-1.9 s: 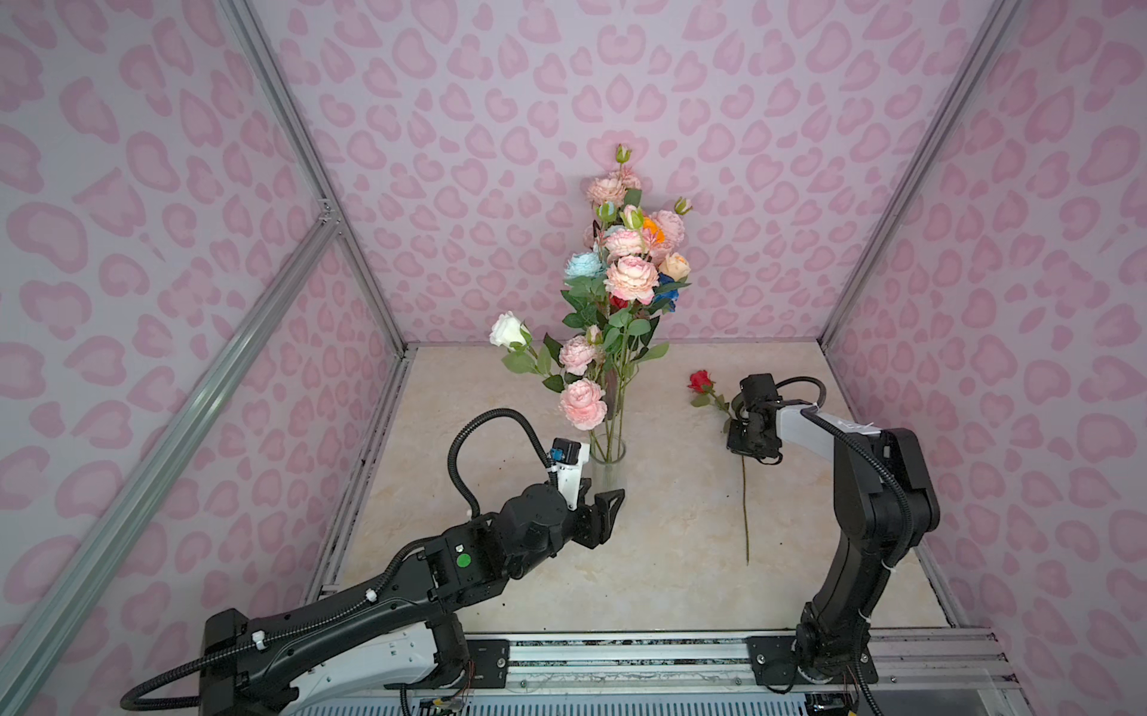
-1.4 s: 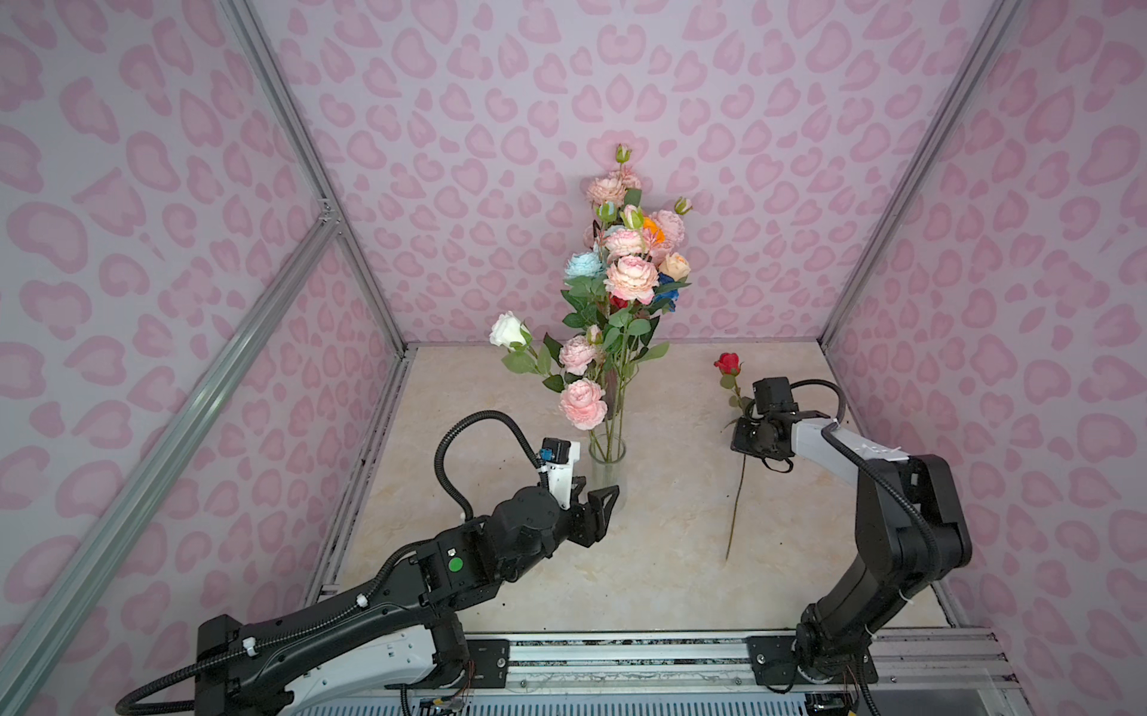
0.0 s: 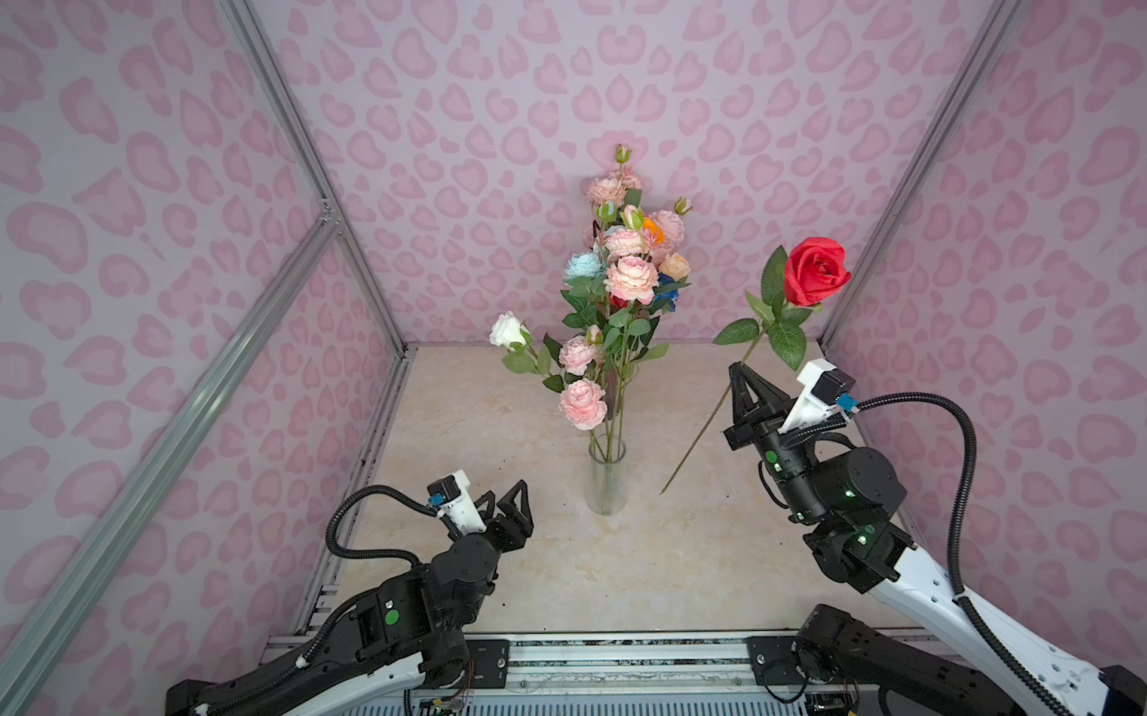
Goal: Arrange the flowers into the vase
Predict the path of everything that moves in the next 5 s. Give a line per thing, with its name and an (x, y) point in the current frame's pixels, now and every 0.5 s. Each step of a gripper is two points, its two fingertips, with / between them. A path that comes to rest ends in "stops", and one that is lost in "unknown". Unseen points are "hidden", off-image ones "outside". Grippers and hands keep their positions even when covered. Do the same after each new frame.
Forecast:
red rose with long stem: (762, 338) (701, 337) (649, 338) (634, 348) (611, 369) (604, 383) (582, 393) stops
robot's right gripper: (733, 365)/(734, 365) (672, 339)/(673, 339) (647, 337)/(648, 336) (637, 342)/(638, 341) (620, 368)/(621, 368) (610, 383)/(611, 382) (609, 393)/(617, 389) (610, 390)/(619, 386) (618, 395)/(627, 390) (571, 388)/(582, 379) (561, 379)/(573, 367)

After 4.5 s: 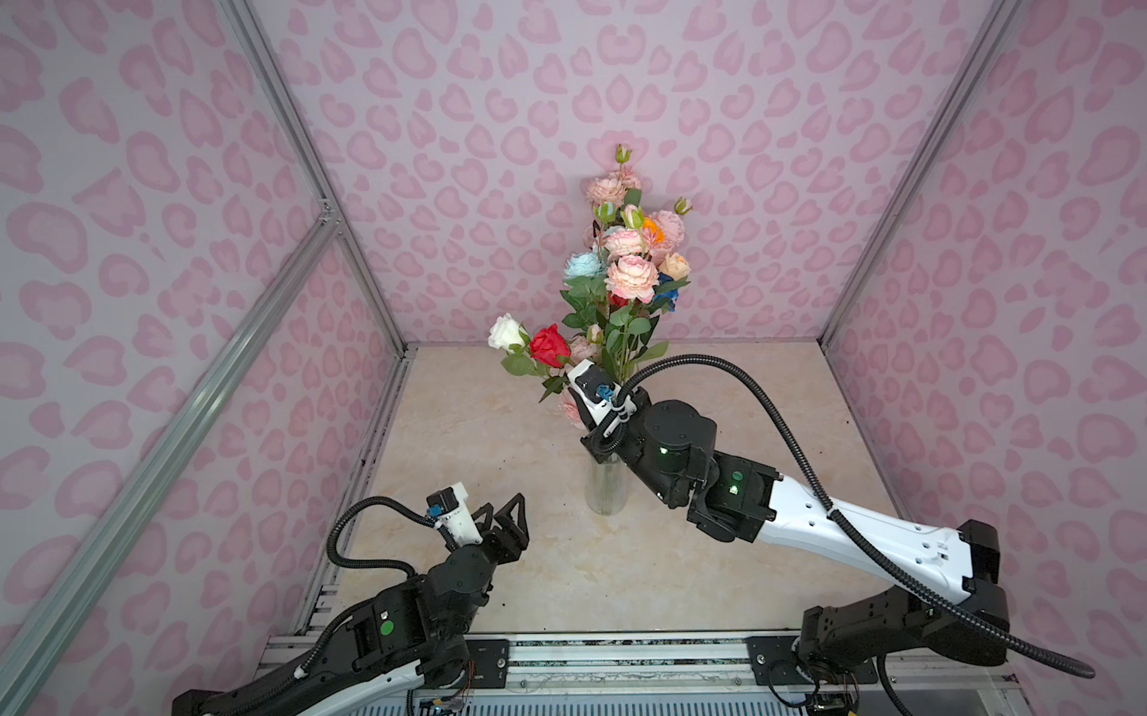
robot's right gripper: (572, 388)/(582, 379) (561, 379)/(573, 367) (571, 369)/(572, 368) (588, 376)/(592, 372) (637, 406)/(648, 398) (622, 424)/(632, 416) (615, 420)/(623, 413) (608, 418)/(618, 411) (615, 412)/(616, 411) (621, 426)/(621, 425) (609, 426)/(610, 425)

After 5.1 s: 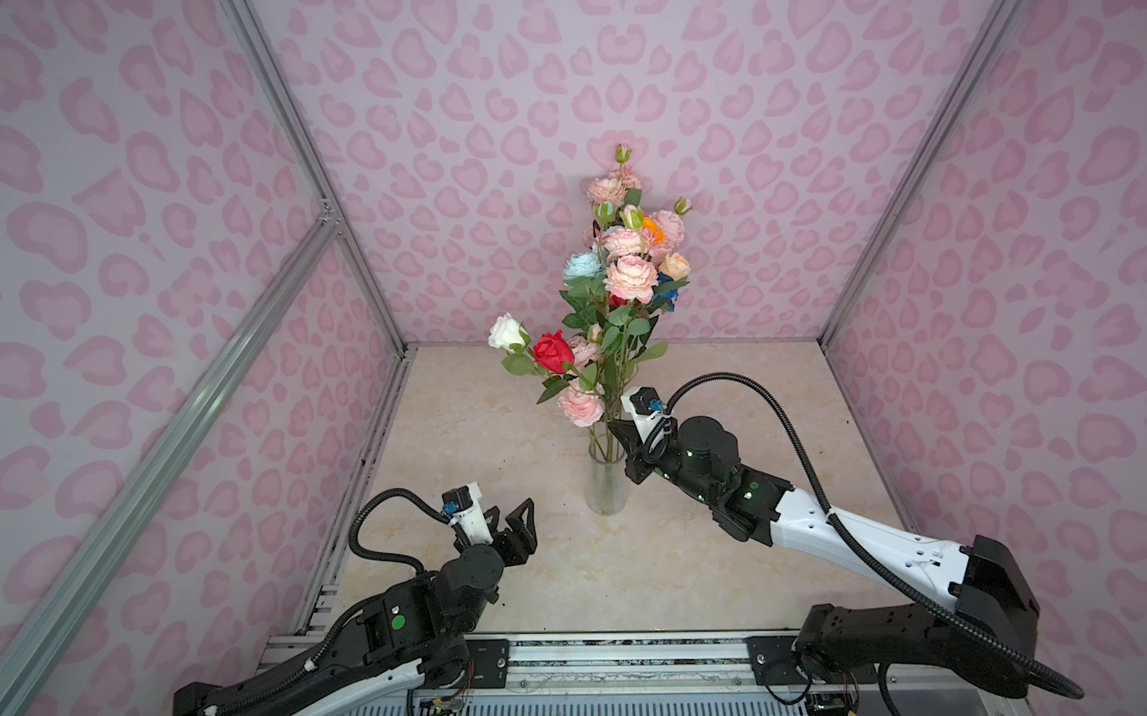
robot's left gripper: (499, 508)/(532, 501) (500, 505)/(532, 499) (494, 494)/(527, 486) (489, 463)/(519, 449) (446, 416)/(493, 395) (452, 446)/(498, 436) (426, 452)/(472, 442) (432, 442)/(477, 434) stops
robot's right gripper: (610, 426)/(610, 425) (613, 430)/(621, 424) (638, 434)/(650, 425) (700, 432)/(725, 423) (749, 420)/(805, 431) (737, 436)/(791, 432) (735, 458)/(781, 447) (752, 451)/(800, 452) (754, 431)/(799, 434) stops

